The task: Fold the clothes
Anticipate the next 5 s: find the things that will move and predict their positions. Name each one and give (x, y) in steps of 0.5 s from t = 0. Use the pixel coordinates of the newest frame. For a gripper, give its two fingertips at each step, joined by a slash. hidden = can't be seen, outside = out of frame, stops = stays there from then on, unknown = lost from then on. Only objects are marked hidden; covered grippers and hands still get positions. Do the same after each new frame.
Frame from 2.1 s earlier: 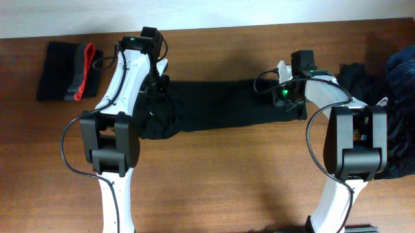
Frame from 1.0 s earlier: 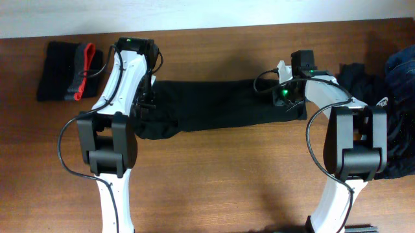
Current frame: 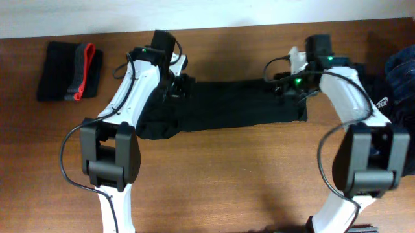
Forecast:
black garment: (202, 106) (202, 106) (202, 106) (199, 106) (194, 106) (186, 107) (180, 108) stops
robot's left gripper: (171, 95)/(194, 97) (168, 108)/(190, 110) (167, 108)/(190, 109) (168, 108)/(189, 109) (164, 107)/(179, 108) (159, 100)/(175, 100) (155, 93)/(177, 92) (152, 93)/(175, 93) (136, 93)/(164, 91) stops
robot's right gripper: (273, 89)/(296, 89) (291, 94)/(314, 96) (284, 106)/(303, 109) (280, 106)/(281, 106) (276, 89)/(277, 89) (220, 104)/(221, 104) (199, 120)/(217, 101) (205, 98)/(232, 82) (216, 92)/(239, 84) (210, 91)/(227, 77) (213, 90)/(222, 74)

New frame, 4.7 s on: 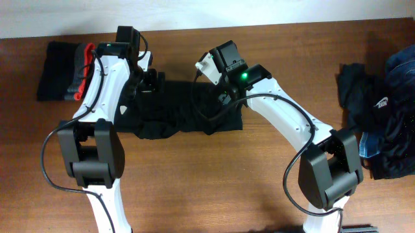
robot's right gripper: (214, 90)/(226, 74) (212, 93)/(220, 77) (212, 96)/(218, 84) (211, 86)/(211, 85) (197, 65)/(197, 65) (191, 78)/(196, 70) (193, 71)/(209, 54) (225, 89)/(249, 85) (207, 102)/(230, 106) (210, 112)/(225, 117) (209, 110)/(219, 114)

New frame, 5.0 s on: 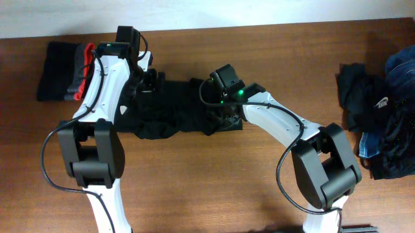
robot's right gripper: (209, 110)/(219, 114) (209, 114)/(209, 114) (199, 123)/(200, 123) (182, 123)/(202, 115) (193, 109)/(208, 103) (211, 103)/(211, 103) (193, 111)/(193, 111) (184, 110)/(185, 110) (209, 100)/(209, 100) (201, 110)/(201, 110) (176, 119)/(177, 119)

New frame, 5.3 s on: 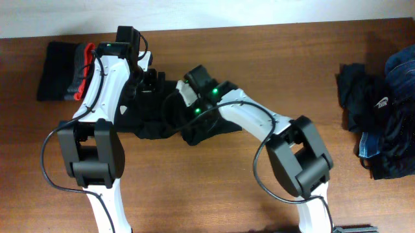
robot's right gripper: (183, 121)/(183, 121) (211, 114)/(212, 114) (218, 121)/(218, 121) (217, 123)/(217, 123) (212, 130)/(212, 130) (212, 127)/(212, 127) (210, 128)/(210, 127) (208, 125)/(208, 125) (201, 128)/(202, 128) (187, 130)/(187, 130) (190, 131)/(190, 131)

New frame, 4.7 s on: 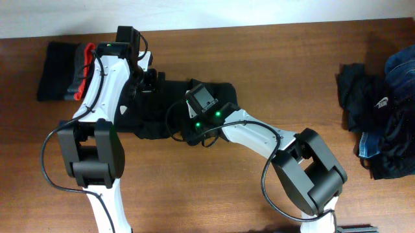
robot's left gripper: (136, 92)/(164, 91) (136, 92)/(164, 91) (136, 92)/(164, 91) (136, 92)/(164, 91) (136, 92)/(164, 91) (136, 92)/(164, 91) (136, 92)/(164, 91) (136, 92)/(164, 91) (136, 92)/(164, 91) (136, 92)/(164, 91) (134, 80)/(162, 79)
robot's right gripper: (184, 129)/(184, 129) (200, 127)/(200, 127) (213, 128)/(214, 128) (208, 129)/(208, 129) (206, 131)/(206, 131) (192, 134)/(193, 134) (196, 81)/(196, 81) (204, 64)/(204, 64) (195, 85)/(195, 85) (190, 89)/(191, 89) (230, 79)/(249, 77)

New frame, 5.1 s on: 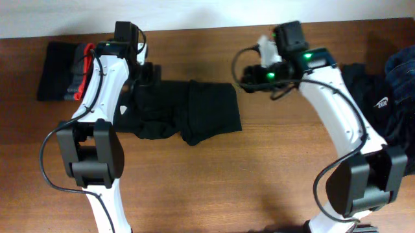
black garment: (178, 109) (178, 109) (178, 109) (178, 109) (178, 109) (178, 109) (178, 109) (178, 109) (182, 109) (187, 108) (192, 107)
robot's left gripper: (126, 84)/(155, 83) (81, 102)/(109, 93) (106, 109)/(129, 101) (117, 117)/(137, 111) (117, 113)/(134, 108) (107, 112)/(127, 108) (108, 114)/(130, 111) (123, 113)/(130, 111) (127, 113)/(127, 113) (129, 103)/(129, 103) (154, 85)/(154, 85)
robot's right gripper: (243, 85)/(263, 84) (249, 95)/(270, 93) (236, 104)/(256, 99) (226, 109)/(246, 101) (226, 109)/(246, 100) (227, 108)/(248, 98) (227, 108)/(248, 98) (229, 107)/(252, 97) (231, 106)/(252, 97) (230, 107)/(252, 98) (242, 99)/(266, 97)

